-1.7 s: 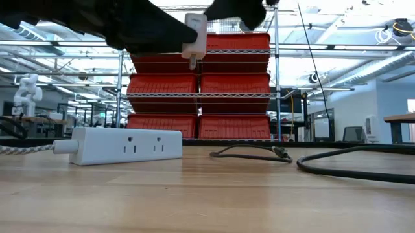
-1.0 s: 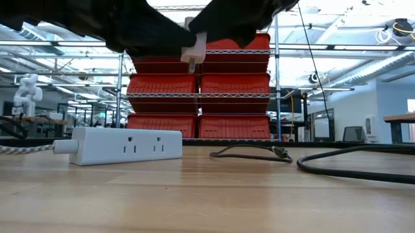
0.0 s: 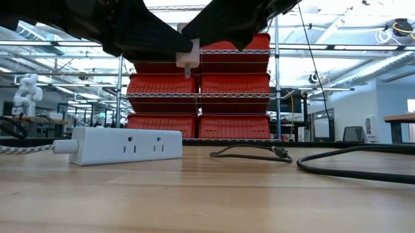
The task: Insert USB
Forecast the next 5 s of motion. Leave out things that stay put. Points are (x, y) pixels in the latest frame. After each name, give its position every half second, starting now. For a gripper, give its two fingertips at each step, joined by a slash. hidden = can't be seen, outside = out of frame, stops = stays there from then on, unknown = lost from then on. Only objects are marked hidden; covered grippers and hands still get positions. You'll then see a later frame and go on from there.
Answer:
white USB wall charger: (188, 47) (193, 36) (182, 55) (170, 83) (163, 100) (166, 101) (177, 105) (185, 111) (186, 113) (176, 113) (179, 113)
white power strip: (124, 146) (124, 146) (124, 146) (128, 146) (130, 146) (133, 146) (146, 146) (157, 147) (159, 147) (152, 147) (154, 147)
robot's left gripper: (192, 53)/(193, 46) (186, 49)/(189, 45) (123, 80)/(114, 84) (84, 126)/(74, 133) (86, 130)/(78, 136) (88, 129)/(80, 135) (111, 121)/(109, 124) (137, 138)/(142, 140) (138, 140)/(143, 143) stops
robot's right gripper: (186, 36)/(188, 45) (190, 18)/(193, 28) (181, 38)/(190, 49) (149, 66)/(164, 76) (157, 85)/(173, 93) (159, 85)/(176, 94) (170, 93)/(186, 100) (179, 99)/(195, 105) (180, 108)/(196, 112) (165, 104)/(185, 109) (166, 99)/(187, 102)

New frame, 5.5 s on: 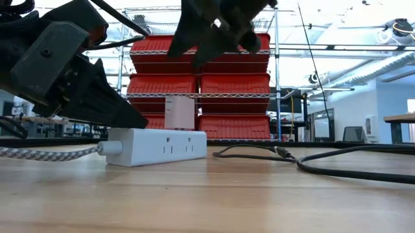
robot's right gripper: (172, 58)/(193, 67) (175, 30)/(192, 43) (177, 33)/(188, 42) (184, 48)/(185, 49) (199, 76)/(199, 76) (182, 98)/(182, 98) (182, 102)/(182, 102) (185, 119)/(185, 119) (187, 88)/(188, 88) (268, 105)/(267, 104) (269, 141)/(269, 140)

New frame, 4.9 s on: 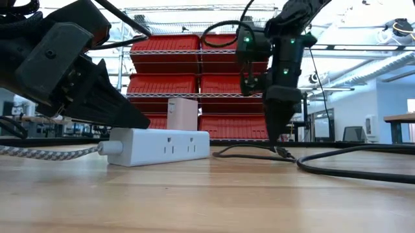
short black USB cable: (255, 153) (255, 153) (241, 136) (203, 93) (165, 62) (161, 74) (158, 84) (157, 84) (155, 85) stops
robot's left gripper: (140, 142)/(145, 144) (140, 142)/(145, 145) (140, 142)/(145, 145) (140, 141)/(145, 144) (143, 140)/(149, 143) (144, 136)/(150, 139) stops
robot's right gripper: (275, 142)/(274, 140) (267, 153)/(265, 152) (262, 138)/(262, 138) (219, 47)/(219, 47) (185, 35)/(185, 35) (185, 63)/(185, 63) (187, 75)/(187, 75) (187, 71)/(187, 71) (182, 78)/(182, 78) (181, 77)/(181, 77) (180, 74)/(180, 74)

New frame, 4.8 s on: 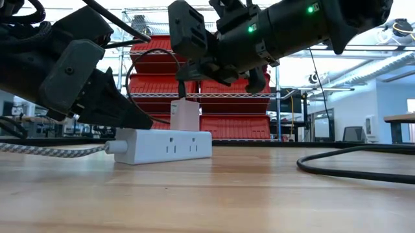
white USB wall charger: (185, 115) (185, 115) (185, 115) (185, 115) (185, 115) (183, 115) (176, 115) (168, 115) (166, 115) (167, 115) (169, 114)
white power strip: (161, 146) (161, 146) (161, 146) (161, 146) (161, 146) (160, 146) (153, 146) (146, 146) stops
short black USB cable: (154, 85) (152, 81) (148, 83) (148, 84) (148, 85) (146, 86) (139, 87) (131, 87) (129, 86) (130, 85) (132, 83)
robot's left gripper: (144, 134)/(151, 137) (144, 133)/(151, 136) (144, 133)/(151, 136) (144, 133)/(151, 136) (144, 133)/(151, 136) (144, 133)/(151, 136) (144, 134)/(151, 136) (144, 134)/(151, 137) (144, 135)/(151, 137) (145, 129)/(151, 131) (155, 87)/(155, 82)
robot's right gripper: (180, 76)/(180, 76) (180, 69)/(180, 69) (180, 74)/(180, 74) (183, 74)/(183, 74) (183, 77)/(183, 77) (183, 88)/(183, 88) (174, 92)/(174, 92) (161, 89)/(163, 89) (160, 90)/(170, 88) (169, 60)/(181, 64) (238, 42)/(239, 44)

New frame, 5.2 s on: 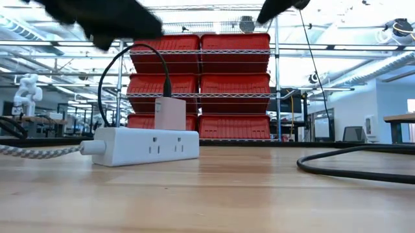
robot's left gripper: (163, 44)/(161, 35) outside outside (169, 28)/(169, 27) (146, 60)/(146, 60) (121, 60)/(121, 60) (113, 64)/(113, 64) (112, 66)/(112, 66) (112, 70)/(112, 70) stops
robot's right gripper: (259, 27)/(258, 27) outside (311, 3)/(311, 3) (333, 10)/(333, 10) (324, 23)/(324, 23) (324, 26)/(324, 26) (311, 64)/(311, 64) (312, 56)/(312, 56) (312, 81)/(312, 81) (311, 85)/(311, 85) (311, 85)/(311, 85)

